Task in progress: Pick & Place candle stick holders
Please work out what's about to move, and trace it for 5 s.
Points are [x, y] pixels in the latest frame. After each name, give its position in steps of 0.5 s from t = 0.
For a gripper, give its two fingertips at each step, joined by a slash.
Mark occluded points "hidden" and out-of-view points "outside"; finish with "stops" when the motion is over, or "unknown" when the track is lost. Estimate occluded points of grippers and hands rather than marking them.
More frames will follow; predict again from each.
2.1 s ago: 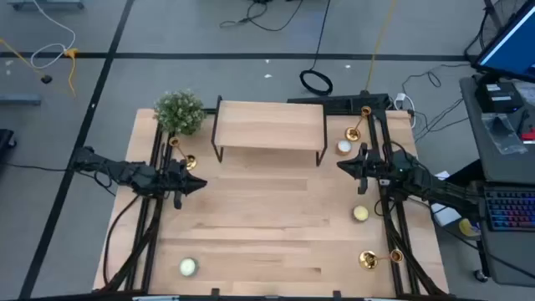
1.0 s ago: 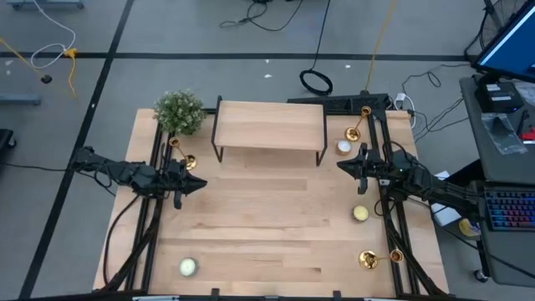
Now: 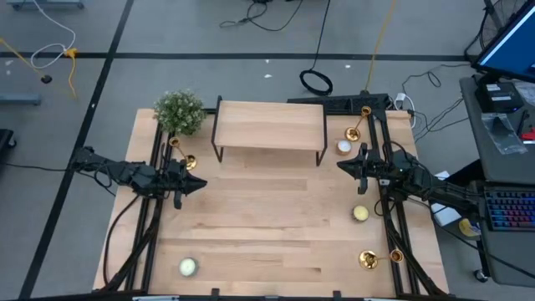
robot's left gripper: [208, 184]/[207, 185] [208, 184]/[207, 185] [204, 166]/[203, 167] [186, 139]/[186, 139] [191, 129]/[192, 130] [175, 135]/[176, 135] [172, 131]/[174, 131] [170, 129]/[176, 130] [171, 129]/[187, 134] [174, 129]/[191, 135] [169, 140]/[186, 145]

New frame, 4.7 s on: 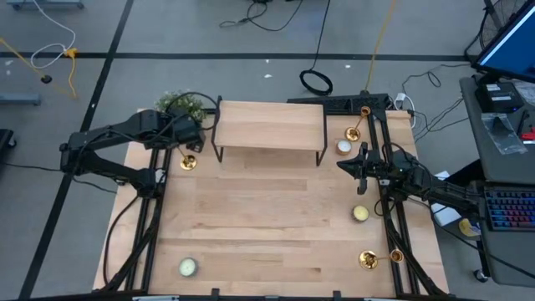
gold candlestick holder: [183, 154] [183, 154] [183, 154] [183, 154] [183, 154] [183, 154] [182, 154] [190, 166] [223, 165] [258, 145] [245, 111]
robot's left gripper: [173, 131]/[190, 137] [166, 139]/[183, 142] [162, 138]/[180, 141] [164, 143]/[181, 146] [165, 142]/[178, 145] [169, 142]/[179, 143] [171, 143]/[178, 144] [181, 151]/[188, 153] [216, 157]/[221, 160] [239, 127]/[243, 130] [230, 93]/[237, 97]

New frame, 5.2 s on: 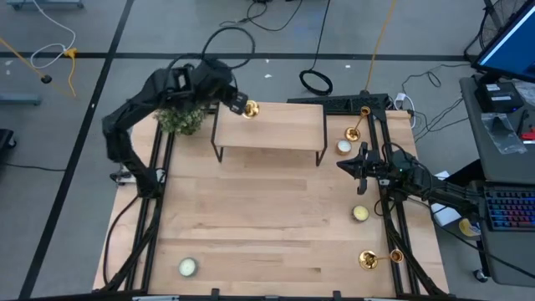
gold candlestick holder: [239, 100] [230, 101] stops
robot's left gripper: [228, 86]/[235, 89] [220, 84]/[227, 87] [219, 83]/[226, 86] [218, 80]/[226, 83] [218, 81]/[226, 84] [216, 81]/[227, 86] [218, 78]/[230, 84] [208, 71]/[221, 77] [189, 77]/[203, 82] [202, 93]/[214, 101] [218, 131]/[229, 137]
robot's right gripper: [337, 164]/[337, 164] [337, 164]/[337, 164] [337, 164]/[337, 164] [337, 164]/[337, 164] [337, 164]/[337, 164] [337, 164]/[337, 164] [337, 164]/[337, 164] [337, 164]/[337, 164] [345, 146]/[345, 146] [357, 130]/[357, 130] [358, 130]/[358, 130]

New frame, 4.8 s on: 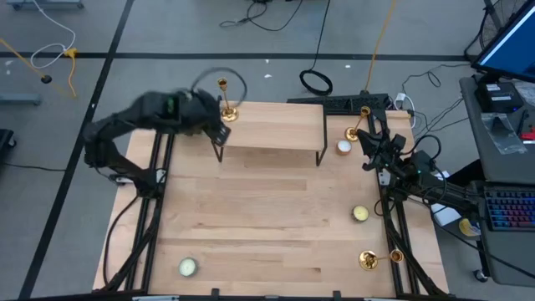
robot's left gripper: [211, 117]/[223, 125] [221, 147]/[230, 153] [217, 157]/[223, 164] stops
robot's right gripper: [357, 130]/[357, 130] [361, 124]/[361, 124] [350, 113]/[350, 113] [359, 103]/[359, 103] [366, 105]/[368, 105] [365, 106]/[375, 105] [363, 107]/[374, 106] [364, 108]/[374, 107] [364, 109]/[374, 108] stops

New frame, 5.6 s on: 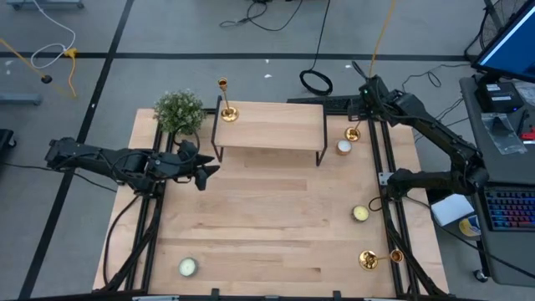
gold candlestick holder: [358, 125] [358, 125] [358, 125] [358, 125] [358, 125] [358, 125] [356, 120] [356, 111] [353, 97] [327, 103] [301, 128]
robot's left gripper: [215, 159]/[221, 167] [215, 159]/[221, 166] [215, 159]/[221, 166] [215, 159]/[221, 166] [215, 159]/[221, 166] [215, 159]/[221, 166] [215, 159]/[221, 166] [218, 157]/[224, 165] [223, 158]/[228, 166] [235, 154]/[239, 164] [247, 146]/[252, 158]
robot's right gripper: [363, 111]/[372, 110] [359, 112]/[368, 112] [356, 109]/[365, 108] [359, 109]/[367, 109] [360, 109]/[366, 109] [360, 109]/[367, 109] [361, 105]/[367, 105] [363, 99]/[369, 99] [368, 82]/[375, 81] [340, 84]/[346, 81] [299, 115]/[302, 110]

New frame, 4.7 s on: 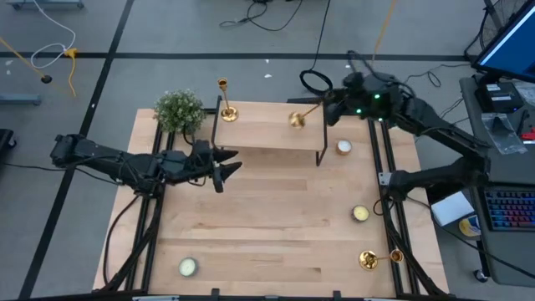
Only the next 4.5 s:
gold candlestick holder: [310, 110] [294, 140] [278, 170] [273, 183] [271, 186] [267, 183] [268, 184] [266, 185] [250, 177] [230, 149]
robot's left gripper: [239, 153]/[243, 163] [253, 147]/[259, 159] [275, 155]/[280, 169] [280, 160]/[286, 173] [281, 162]/[286, 175] [284, 165]/[287, 172] [285, 169]/[286, 171] [284, 172]/[284, 174] [271, 168]/[272, 169] [233, 120]/[235, 121]
robot's right gripper: [319, 96]/[324, 92] [292, 125]/[295, 120] [281, 151]/[283, 145] [277, 166]/[278, 160] [270, 169]/[271, 163] [270, 169]/[271, 163] [271, 169]/[272, 162] [269, 171]/[271, 160] [267, 167]/[267, 154] [277, 160]/[276, 145]

